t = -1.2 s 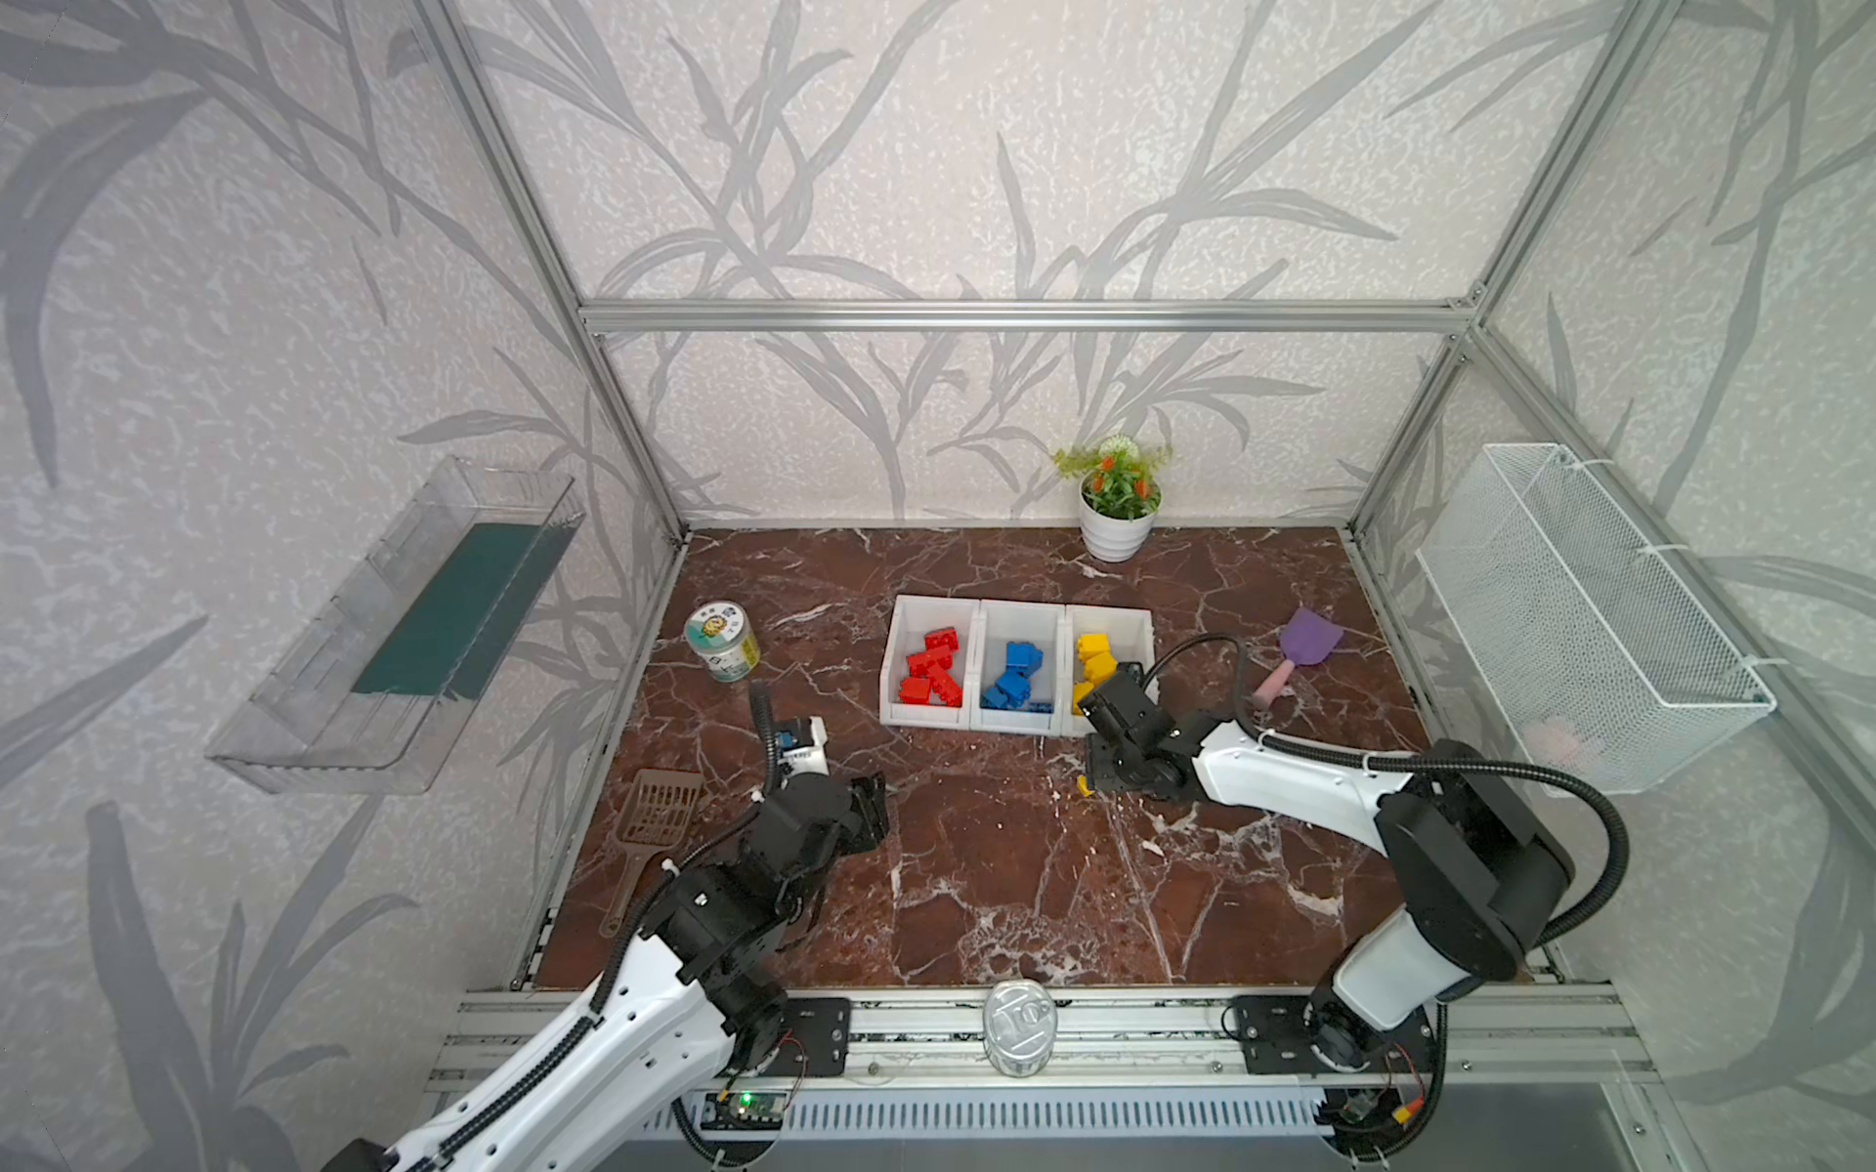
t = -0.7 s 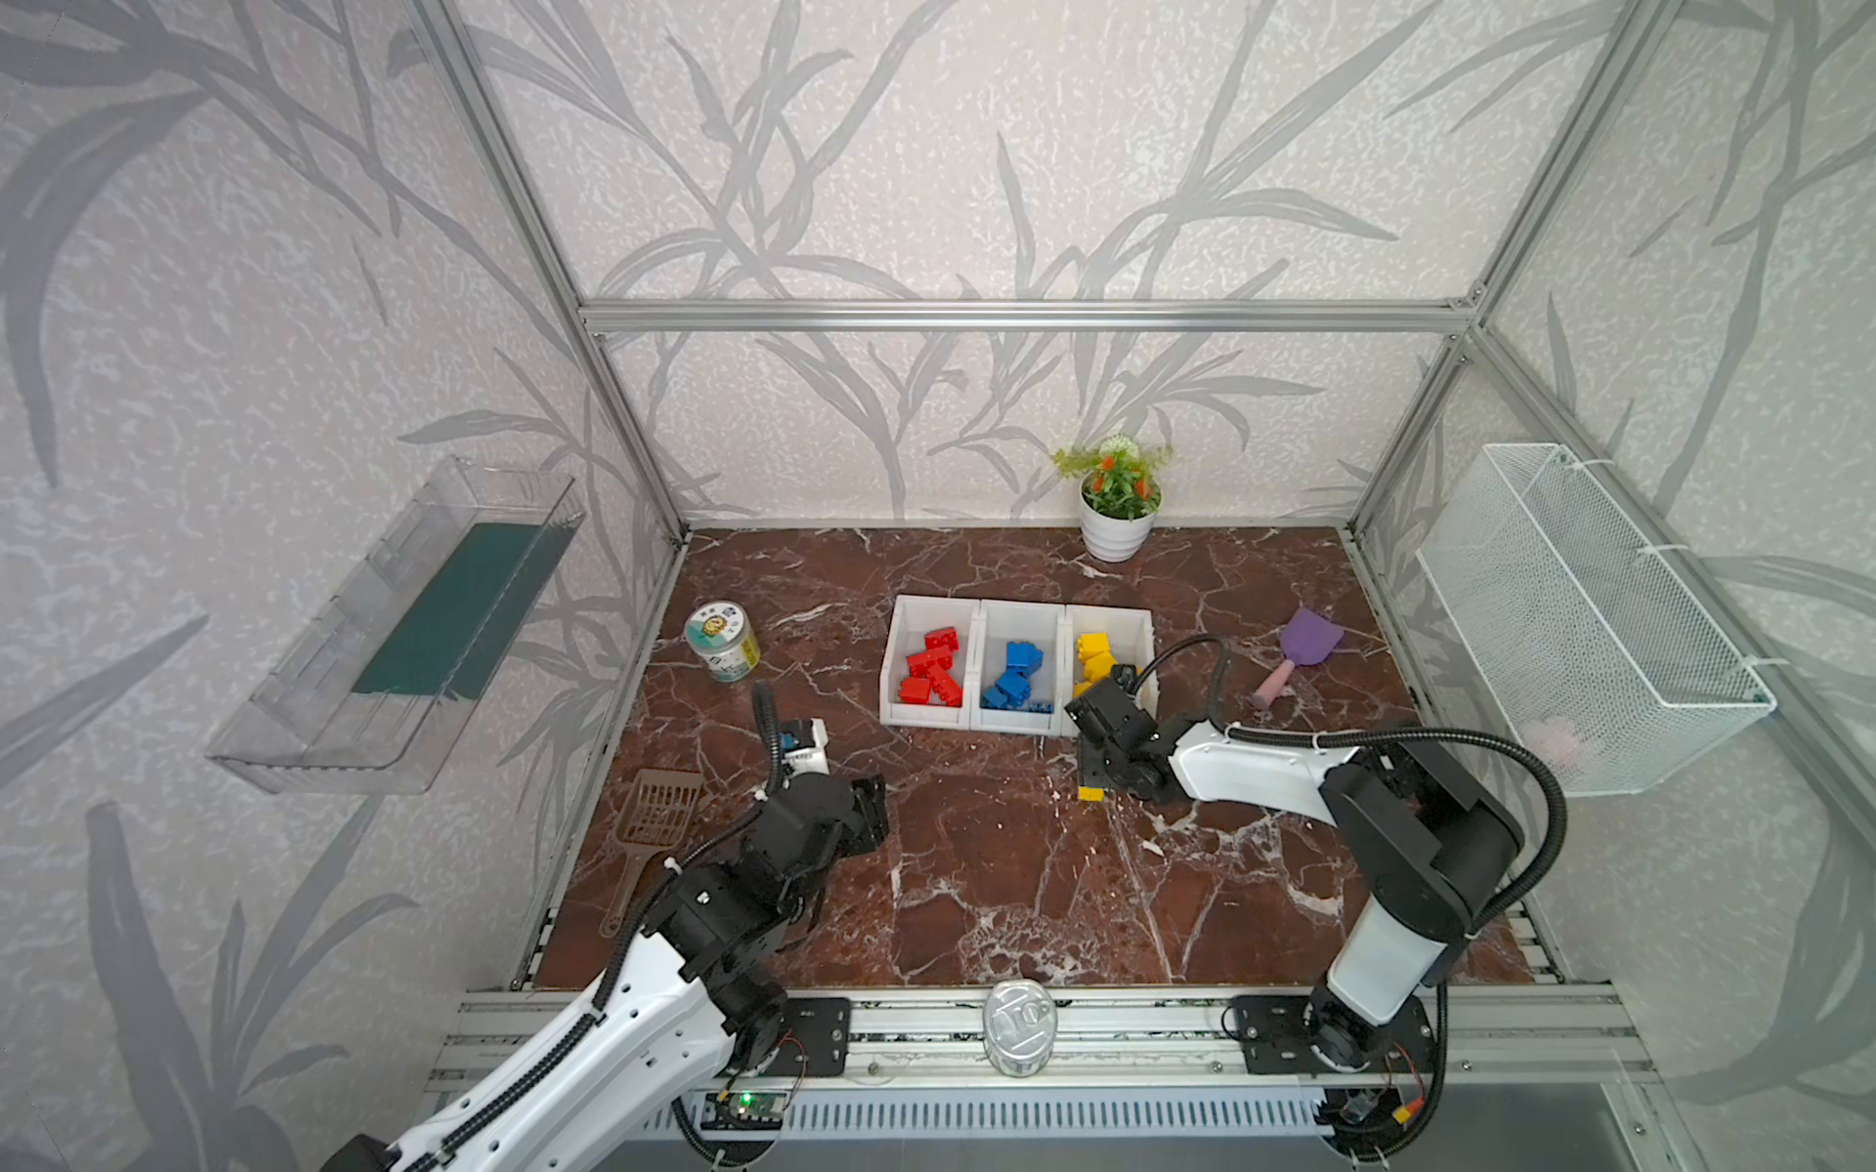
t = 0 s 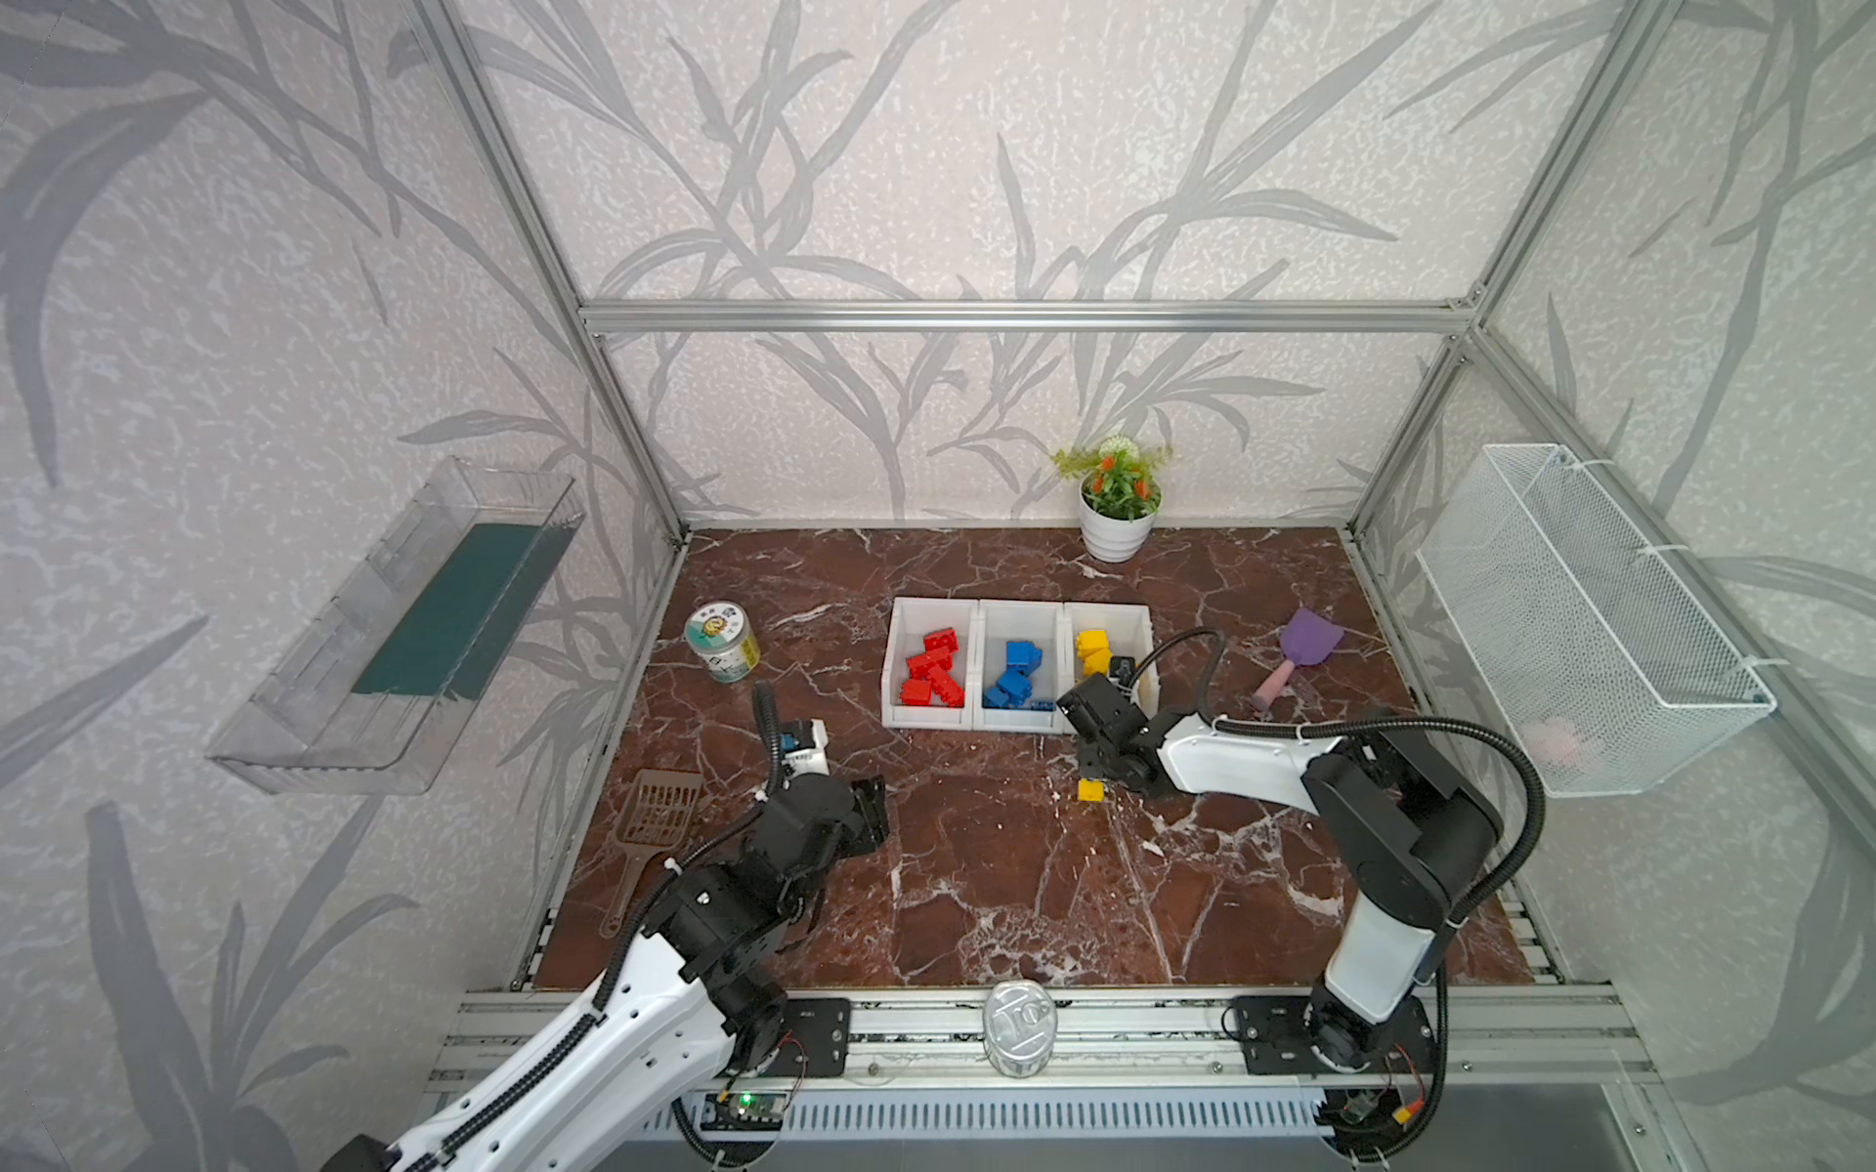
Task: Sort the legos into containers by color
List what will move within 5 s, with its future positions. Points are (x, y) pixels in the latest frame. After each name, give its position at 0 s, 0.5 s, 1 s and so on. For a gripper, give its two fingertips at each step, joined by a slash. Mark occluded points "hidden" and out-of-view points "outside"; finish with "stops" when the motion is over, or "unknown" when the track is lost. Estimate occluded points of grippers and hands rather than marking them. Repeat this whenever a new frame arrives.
robot's left gripper: (837, 790)/(883, 781) (836, 792)/(883, 782) (835, 795)/(881, 785) (834, 800)/(880, 790) (846, 806)/(891, 797) (919, 781)/(964, 787) (1033, 766)/(1074, 786) (1066, 783)/(1103, 808) (1089, 791)/(1105, 803) (1120, 718)/(1138, 731) (1109, 662)/(1146, 685)
robot's right gripper: (1098, 745)/(1128, 747) (1124, 789)/(1156, 789) (1045, 690)/(1076, 686) (1004, 691)/(1047, 682) (1023, 660)/(1074, 653) (1161, 748)/(1218, 749) (1218, 808)/(1277, 818) stops

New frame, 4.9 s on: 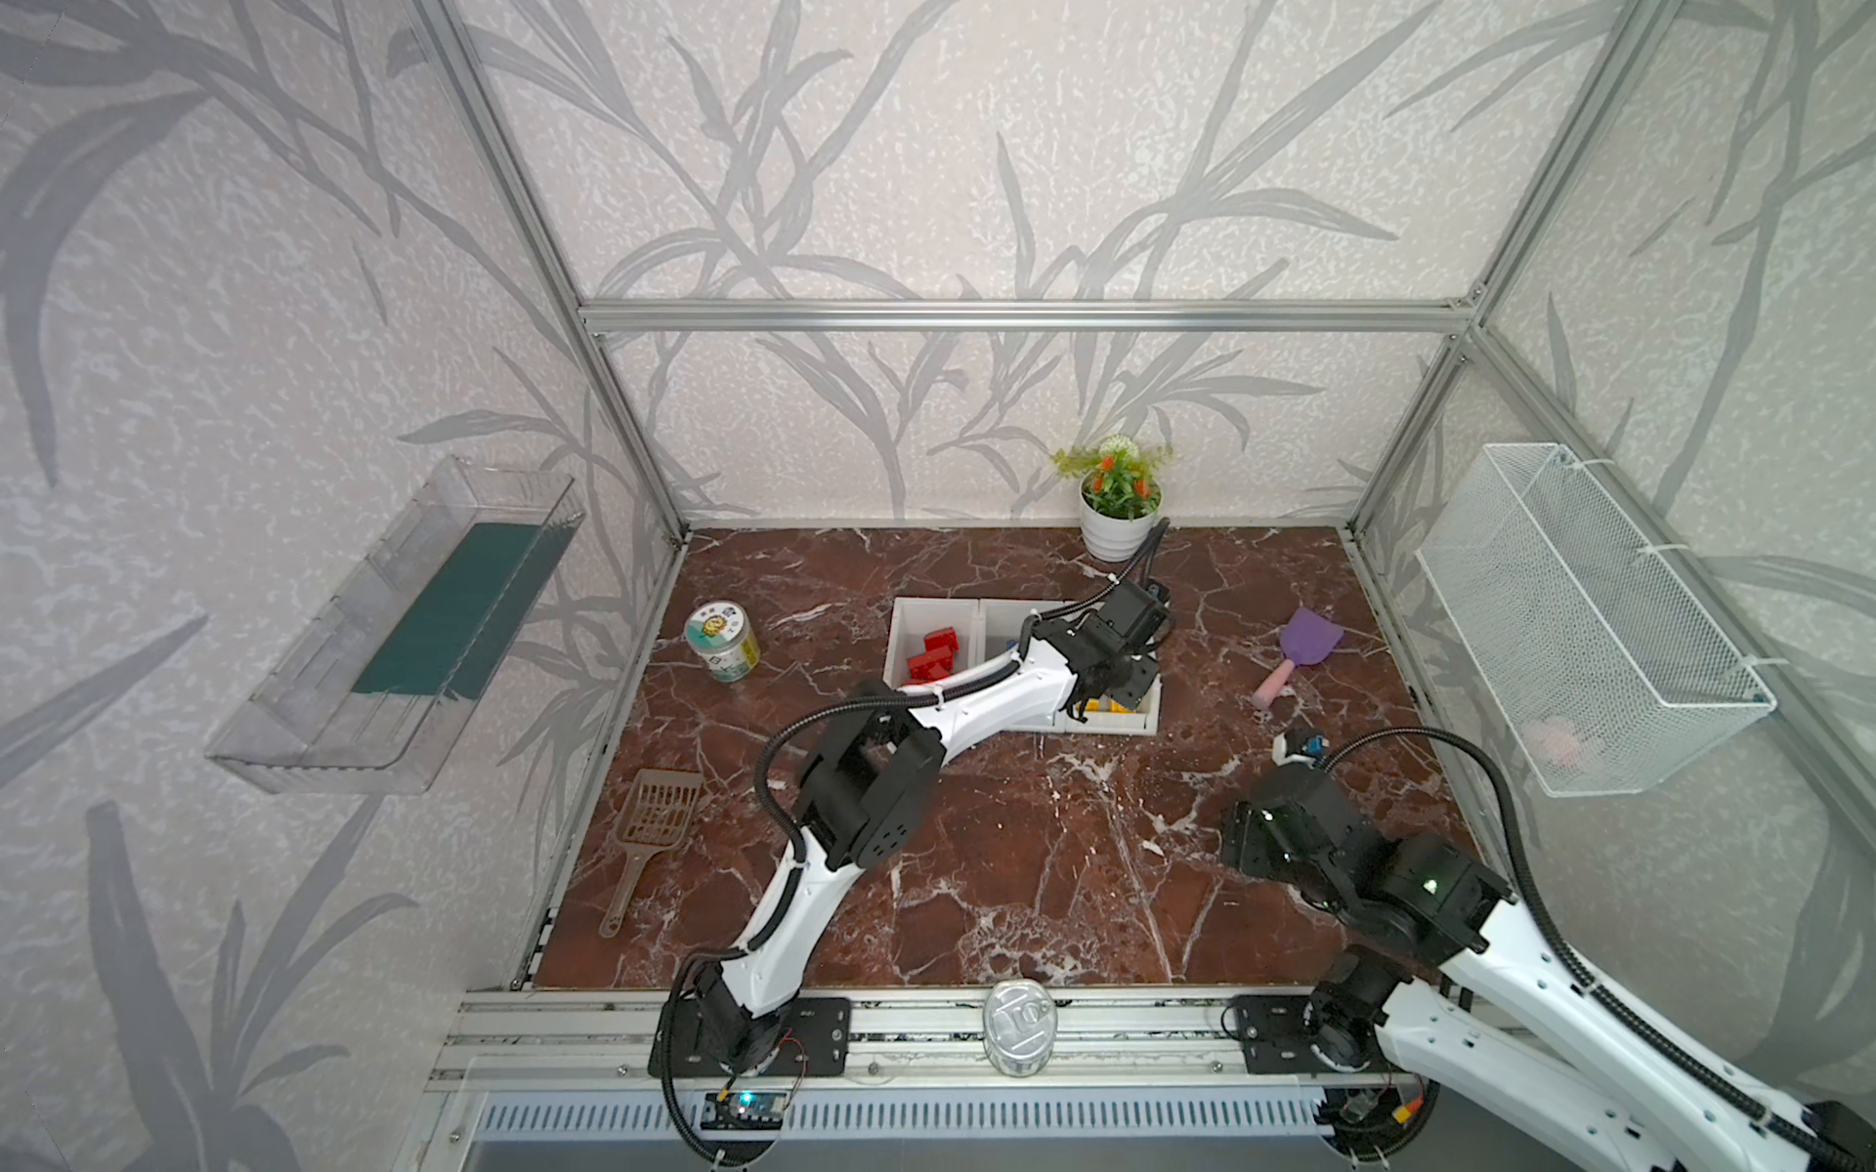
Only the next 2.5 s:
robot's left gripper: (1117, 659)/(1145, 676) (1091, 655)/(1136, 682) (907, 595)/(976, 608) (717, 726)/(797, 704) (697, 724)/(769, 700) (722, 689)/(793, 672)
robot's right gripper: (1221, 818)/(1279, 830) (1221, 818)/(1279, 830) (1226, 781)/(1287, 788) (1259, 721)/(1318, 731) (1224, 686)/(1295, 688) (1213, 685)/(1283, 683)

